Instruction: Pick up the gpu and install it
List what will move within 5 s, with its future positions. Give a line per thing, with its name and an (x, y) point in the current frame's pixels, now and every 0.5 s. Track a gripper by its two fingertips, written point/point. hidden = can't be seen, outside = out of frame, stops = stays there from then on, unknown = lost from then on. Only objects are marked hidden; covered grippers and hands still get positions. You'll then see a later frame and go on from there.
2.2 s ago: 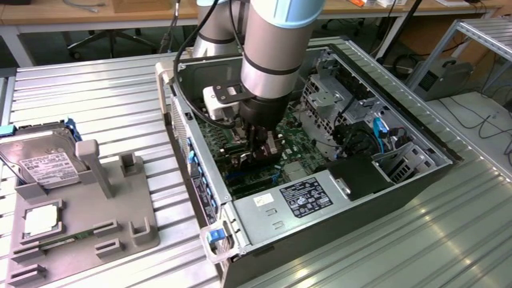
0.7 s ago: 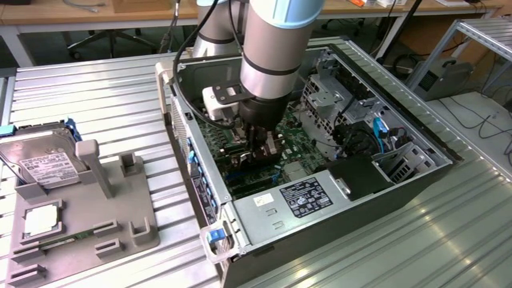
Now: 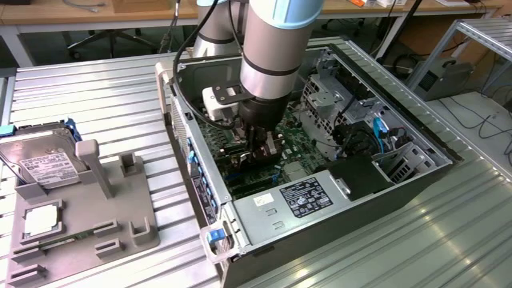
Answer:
black two-finger gripper: (256, 158)/(254, 154) (256, 158)/(254, 154) (256, 158)/(254, 154) (256, 158)/(253, 154) (256, 159)/(253, 155) (255, 159)/(253, 155) (255, 159)/(253, 155) (255, 159)/(253, 155) (257, 158)/(251, 151) (259, 158)/(248, 146) (261, 157)/(246, 141)

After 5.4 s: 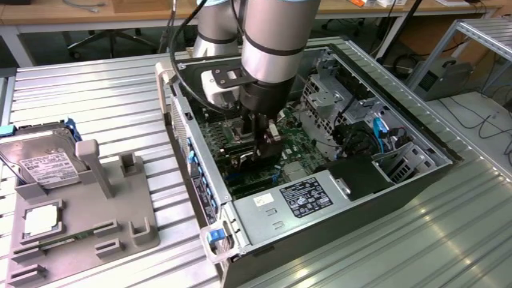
black two-finger gripper: (262, 156)/(244, 137) (264, 145)/(245, 125) (266, 137)/(245, 117) (266, 134)/(246, 114) (266, 133)/(246, 114) (262, 131)/(249, 117) (259, 129)/(251, 120) (256, 127)/(254, 123) stops

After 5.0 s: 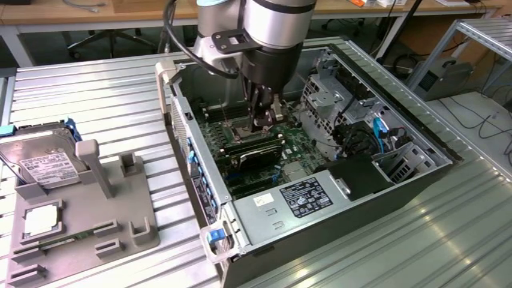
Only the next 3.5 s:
black two-finger gripper: (255, 130)/(253, 126) (255, 133)/(252, 129) (254, 137)/(251, 133) (253, 141)/(250, 137) (252, 144)/(250, 140) stops

